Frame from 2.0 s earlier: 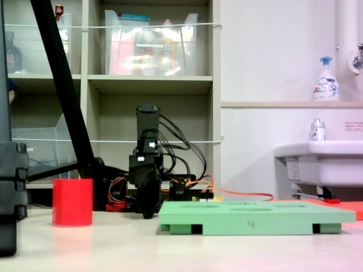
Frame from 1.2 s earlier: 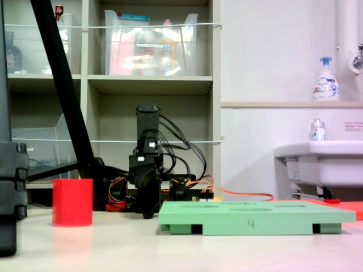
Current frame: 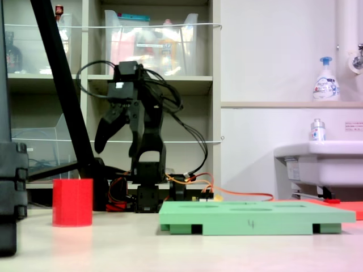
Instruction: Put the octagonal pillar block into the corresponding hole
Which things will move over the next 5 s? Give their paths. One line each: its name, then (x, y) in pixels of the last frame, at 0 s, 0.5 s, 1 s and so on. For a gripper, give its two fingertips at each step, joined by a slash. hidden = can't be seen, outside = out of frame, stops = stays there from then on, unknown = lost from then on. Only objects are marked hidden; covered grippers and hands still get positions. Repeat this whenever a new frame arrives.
red octagonal pillar block: (73, 202) (73, 202) (73, 202) (73, 202) (73, 202) (73, 202) (74, 200) (83, 187) (117, 169) (172, 172) (198, 177)
black robot gripper: (98, 152)/(131, 156) (45, 146)/(97, 168) (36, 157)/(90, 178) (40, 156)/(94, 177) (43, 175)/(99, 196) (41, 185)/(99, 207) (48, 189)/(98, 201) (63, 175)/(108, 185) (101, 157)/(144, 166) (154, 162)/(198, 168) (179, 168)/(223, 173)

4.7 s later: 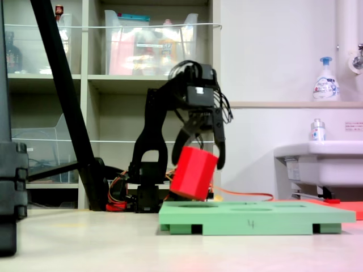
red octagonal pillar block: (194, 173) (201, 180) (204, 187) (204, 190) (204, 191) (204, 191) (201, 197) (199, 201) stops
black robot gripper: (175, 164)/(220, 168) (182, 170)/(226, 176) (184, 178)/(229, 184) (185, 181)/(229, 188) (181, 178)/(230, 188) (174, 173)/(231, 189) (164, 167)/(224, 186) (170, 120)/(204, 130) (172, 82)/(175, 80) (140, 136)/(143, 137) (141, 176)/(143, 177)

